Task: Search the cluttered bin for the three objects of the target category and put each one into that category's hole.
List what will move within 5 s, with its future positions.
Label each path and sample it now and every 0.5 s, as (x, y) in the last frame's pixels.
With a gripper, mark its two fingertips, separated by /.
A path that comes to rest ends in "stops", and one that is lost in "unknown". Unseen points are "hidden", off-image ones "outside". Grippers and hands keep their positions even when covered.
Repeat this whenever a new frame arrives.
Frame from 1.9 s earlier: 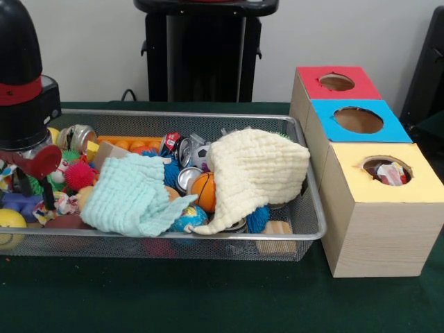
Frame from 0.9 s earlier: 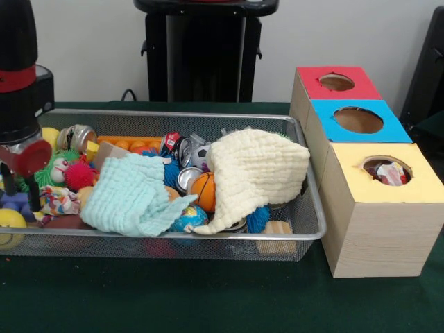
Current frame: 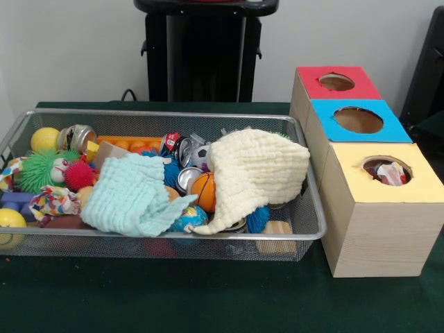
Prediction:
crumpled polka-dot paper: (55, 204) (55, 204) (55, 204) (55, 204) (55, 204) (55, 204) (54, 205) (53, 204) (53, 201) (53, 194) (53, 202)
gripper: outside outside outside (12, 194)/outside (36, 201)/(16, 187) (58, 213)/(38, 200) (69, 223)/(50, 210) (73, 215)/(56, 202) (71, 199)/(55, 187) (56, 195)/(42, 183) (42, 218)/(29, 205)

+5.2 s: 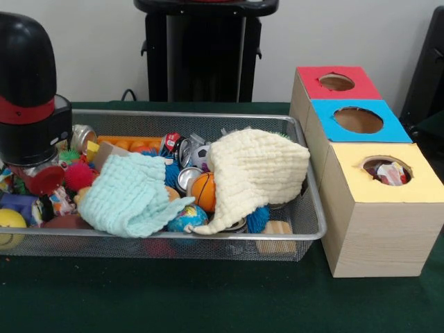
crumpled polka-dot paper: (53, 206) (54, 205) (58, 191) (64, 194) (42, 188) (44, 191) (44, 191) (44, 192) (42, 195) (40, 201) (43, 206)
purple toy block: (19, 207) (19, 205) (23, 171) (37, 212) (42, 216) (42, 216) (42, 216) (42, 216) (43, 216) (44, 217) hidden
gripper: (43, 220)/(29, 206) (44, 219)/(31, 206) (50, 198)/(35, 183) (43, 159)/(27, 144) (41, 135)/(24, 120) (65, 137)/(47, 121) (65, 175)/(48, 158) (53, 200)/(39, 184) (43, 206)/(30, 189) (31, 224)/(19, 208) (38, 233)/(26, 216)

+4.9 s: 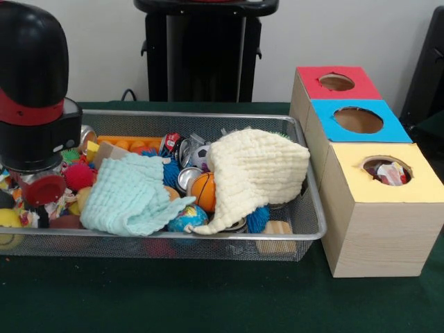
gripper: (38, 233)/(26, 216) (41, 226)/(28, 210) (54, 194)/(40, 177) (40, 171)/(26, 154) (29, 194)/(16, 176) (48, 211)/(35, 194) (50, 218)/(37, 201) (45, 220)/(33, 203) (42, 218)/(30, 201) (35, 212)/(23, 195) (27, 207)/(15, 190)

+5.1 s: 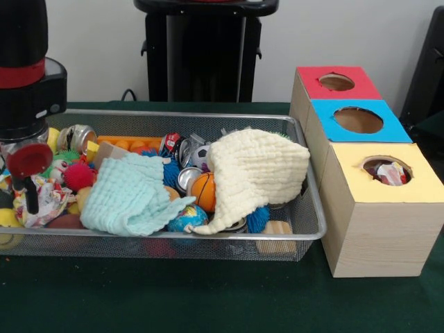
crumpled polka-dot paper: (42, 200) (42, 200) (42, 200) (43, 202) (43, 203) (43, 203) (37, 200) (34, 199) (37, 200) (59, 195) (93, 163)
gripper: (26, 207)/(14, 190) (24, 204)/(13, 190) (18, 198)/(18, 198) (26, 202)/(26, 202) (43, 216)/(31, 199) (47, 215)/(34, 199) (24, 218)/(15, 203) (18, 210)/(18, 210) (22, 211)/(22, 211) (46, 202)/(46, 202) (80, 169)/(80, 169)

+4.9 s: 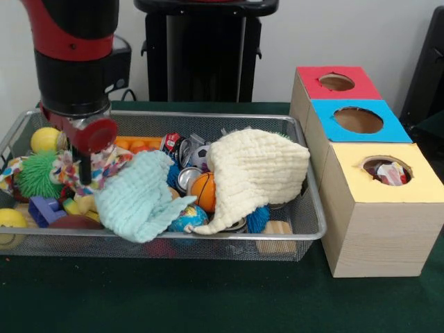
crumpled polka-dot paper: (91, 167) (115, 133) (152, 122) (205, 133) (243, 146) (281, 157) (321, 158) (339, 155) (349, 148) (382, 133) (416, 123)
light blue cloth: (140, 198) (130, 196) stops
gripper: (78, 172)/(78, 172) (96, 138)/(96, 138) (133, 126)/(133, 126) (192, 138)/(192, 138) (227, 152)/(227, 152) (269, 163)/(269, 163) (312, 162)/(312, 162) (333, 157)/(333, 157) (338, 150)/(338, 150) (380, 118)/(380, 118) (405, 127)/(405, 127)

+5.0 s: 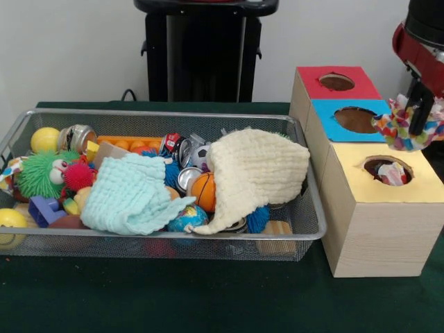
crumpled polka-dot paper: (416, 123) (404, 182) (404, 180) (413, 161) (407, 163) (401, 174) (401, 175) (401, 175) (400, 174) (391, 170) (378, 166)
gripper: (405, 125)/(405, 125) (392, 181)/(392, 181) (387, 182)/(387, 182) (407, 156)/(407, 156) (390, 166)/(390, 166) (372, 186)/(372, 186) (373, 188)/(373, 188) (373, 188)/(373, 188) (371, 187)/(371, 187) (357, 182)/(357, 182) (315, 173)/(315, 173)

